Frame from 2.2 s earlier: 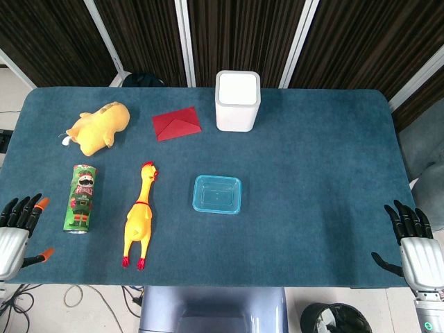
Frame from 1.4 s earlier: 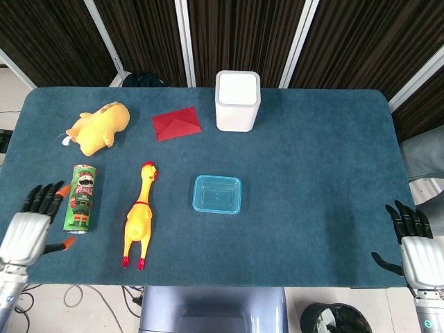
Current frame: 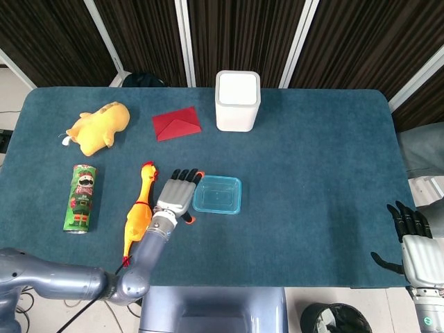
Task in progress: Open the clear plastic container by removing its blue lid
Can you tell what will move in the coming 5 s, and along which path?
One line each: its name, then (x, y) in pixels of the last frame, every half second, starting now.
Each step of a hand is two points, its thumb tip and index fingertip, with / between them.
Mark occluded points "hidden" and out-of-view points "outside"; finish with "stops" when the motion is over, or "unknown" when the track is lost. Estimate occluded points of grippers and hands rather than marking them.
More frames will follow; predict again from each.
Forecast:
clear plastic container: (217, 195) (217, 195) (219, 194) (227, 192) (239, 200) (245, 210) (247, 217) (249, 219) stops
blue lid: (217, 194) (217, 194) (219, 193) (227, 191) (239, 200) (245, 209) (248, 216) (250, 219) stops
left robot hand: (194, 220)/(203, 173) (205, 216)/(213, 169) (212, 215)/(219, 169) (222, 212)/(230, 169) (227, 218)/(243, 176) (230, 227)/(251, 186) (232, 233)/(254, 193) (236, 236)/(255, 196) (239, 237)/(257, 196) stops
right robot hand: (372, 253)/(388, 205) (372, 253)/(389, 205) (373, 253)/(390, 205) (372, 253)/(389, 205) (358, 250)/(371, 201) (326, 247)/(332, 200) (299, 248)/(301, 201) (288, 250)/(289, 204) (276, 250)/(279, 205) (265, 248)/(270, 203) (260, 244)/(267, 200)

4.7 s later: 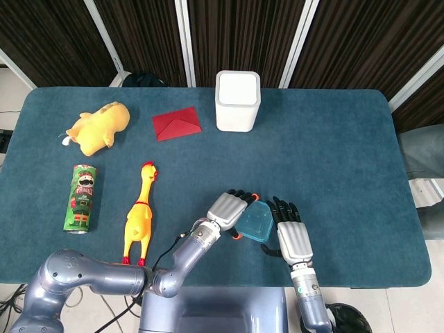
right robot hand: (262, 246)/(267, 201) (259, 243)/(267, 199) (260, 243)/(267, 198) (263, 244)/(269, 200) (264, 245)/(271, 201) (262, 244)/(270, 200) (261, 243)/(269, 199) (261, 242)/(270, 196) (263, 240)/(271, 193) (262, 239)/(271, 192) (260, 237)/(269, 190)

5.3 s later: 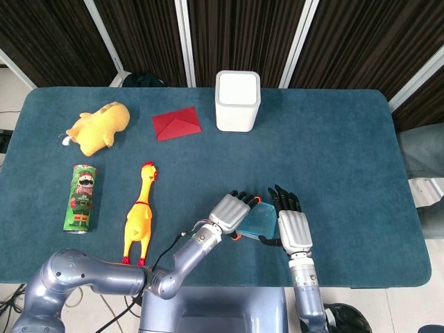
blue lid: (254, 219) (256, 216) (257, 216) (258, 217) (259, 212) (260, 208) (262, 206) (264, 205) (267, 206) (271, 201) (294, 183)
left robot hand: (239, 237)/(259, 199) (240, 237)/(263, 195) (239, 238)/(262, 196) (238, 239)/(262, 197) (238, 239)/(262, 198) (237, 239)/(262, 198) (238, 238)/(263, 196) (237, 234)/(262, 191) (237, 229)/(262, 186) (230, 220)/(252, 174) (212, 210)/(229, 160)
right robot hand: (259, 237)/(268, 189) (261, 235)/(268, 192) (259, 234)/(264, 197) (259, 233)/(263, 201) (262, 228)/(263, 206) (264, 222)/(263, 211) (266, 218)/(264, 211) (269, 214)/(268, 208) (272, 212)/(271, 206) (275, 206)/(275, 200) (298, 188)/(298, 183)

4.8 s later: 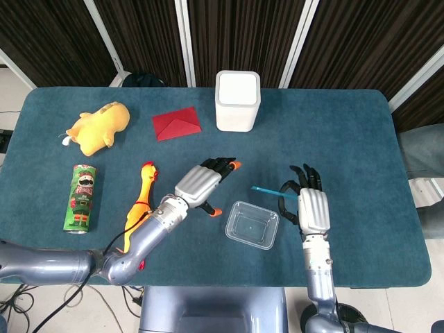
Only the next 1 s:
blue lid: (276, 193) (320, 169) (350, 188)
left robot hand: (221, 212)/(240, 164) (198, 205)/(213, 154) (161, 222)/(173, 168)
right robot hand: (280, 198)/(280, 192) (324, 174)/(324, 169) (353, 193)/(353, 187)

